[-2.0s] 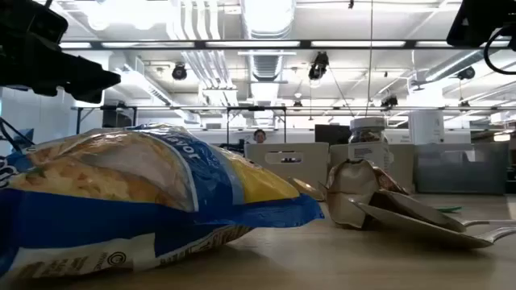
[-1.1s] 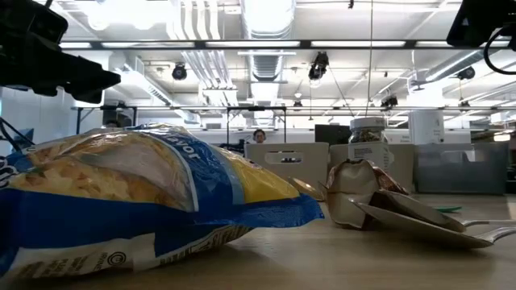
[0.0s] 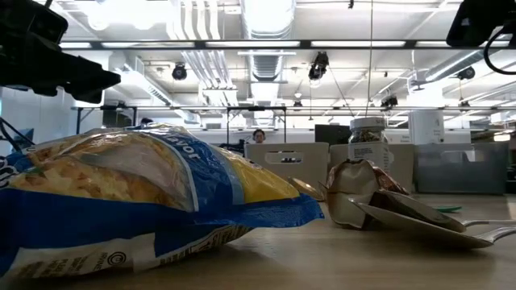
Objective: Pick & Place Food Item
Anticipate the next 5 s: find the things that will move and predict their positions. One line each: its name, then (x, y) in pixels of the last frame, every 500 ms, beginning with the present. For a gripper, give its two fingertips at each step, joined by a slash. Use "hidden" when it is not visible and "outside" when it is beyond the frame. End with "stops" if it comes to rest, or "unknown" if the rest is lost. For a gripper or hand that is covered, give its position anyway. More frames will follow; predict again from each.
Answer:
robot's left gripper: (119, 79)/(99, 70) (119, 79)/(99, 70) (119, 79)/(99, 70) (129, 52)/(121, 27) (126, 8)/outside outside outside outside outside stops
robot's right gripper: outside outside outside outside outside outside outside (391, 18)/(393, 43) (373, 72)/(387, 84) (360, 102)/(377, 108) (357, 111)/(373, 116)

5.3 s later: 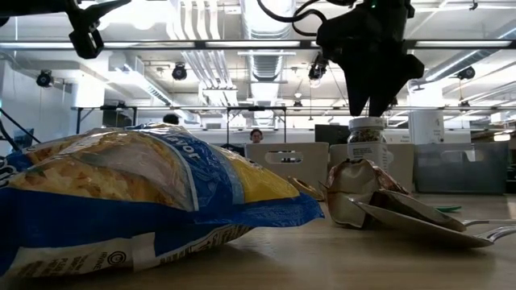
spice jar with white lid: (368, 162) (366, 162) (366, 162) (366, 162) (366, 162) (366, 162) (366, 162) (366, 162) (366, 162) (367, 159) (343, 116)
robot's right gripper: (357, 118)/(373, 122) (356, 116)/(373, 120) (357, 115)/(376, 120) (358, 115)/(375, 120) (336, 89)/(357, 98) (345, 93)/(366, 104) (355, 116)/(374, 118) (360, 129)/(379, 130) (361, 137)/(375, 138) (362, 133)/(373, 134) (341, 69)/(352, 80)

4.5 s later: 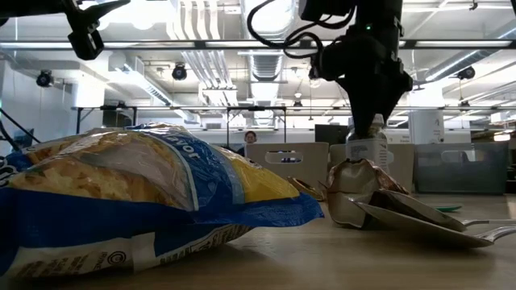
spice jar with white lid: (367, 159) (343, 116) (318, 85) (302, 105) (302, 134) (300, 149) (304, 157) stops
robot's left gripper: outside outside outside outside outside outside (129, 0)/outside (128, 1)/outside (128, 1)/outside (128, 2)/outside (118, 22)/outside
robot's right gripper: (362, 133)/(373, 134) (341, 69)/(352, 80) (321, 67)/(331, 75) (305, 89)/(310, 95) (304, 116)/(305, 120) (300, 132)/(300, 134) (304, 143)/(305, 145) (305, 134)/(307, 139) (309, 89)/(313, 102) (280, 19)/(294, 58) (269, 17)/(297, 56)

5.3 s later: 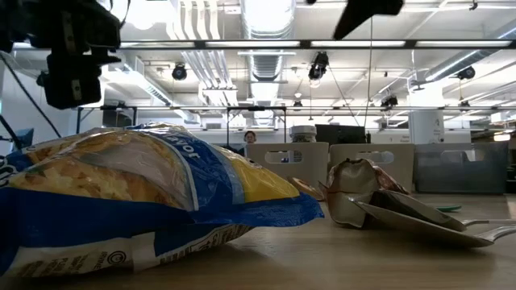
blue and yellow ramen packet: (139, 198) (139, 198) (139, 198) (142, 198) (142, 195) (179, 152) (215, 31) (216, 2) (213, 1) stops
robot's left gripper: (116, 60)/(114, 22) (144, 89)/(148, 49) (128, 152)/(142, 108) (144, 191)/(165, 148) (155, 172)/(156, 169) (179, 90)/(179, 89) outside outside outside outside outside
robot's right gripper: (316, 8)/(340, 39) (351, 22)/(373, 46) (367, 33)/(389, 57) (369, 27)/(391, 54) (370, 26)/(391, 54) (367, 7)/(391, 43) outside/(353, 10) outside outside/(296, 7) outside/(282, 15) outside

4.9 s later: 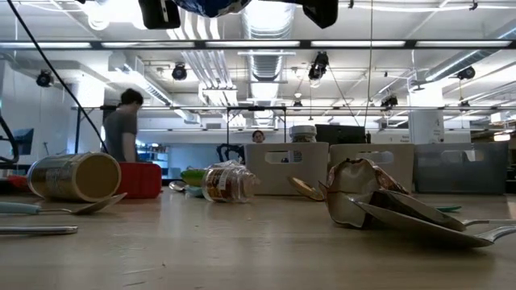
blue and yellow ramen packet: (212, 1) (208, 1) (206, 1) (206, 1) (212, 1) (218, 1) (271, 9) (324, 16) (357, 42) (367, 73) (365, 95)
robot's right gripper: outside outside outside outside outside outside outside outside (375, 28)/(376, 29) (379, 52)/(379, 53) (379, 77)/(378, 78)

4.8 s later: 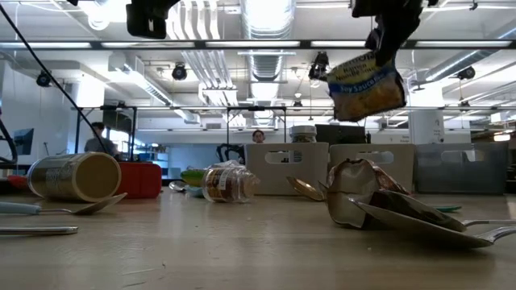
blue and yellow ramen packet: (365, 86) (364, 109) (373, 130) (370, 135) (369, 142) (369, 147) stops
robot's left gripper: outside outside outside outside outside outside outside outside (189, 17)/outside (163, 44)/outside (146, 43)/outside
robot's right gripper: (379, 68)/(379, 68) (377, 92)/(377, 92) (385, 112)/(385, 112) (376, 113)/(375, 113) (383, 125)/(383, 125) (386, 127)/(385, 128) (388, 126)/(385, 130) (391, 118)/(386, 129) (374, 72)/(375, 86) (358, 46)/(369, 64) (337, 98)/(357, 108)

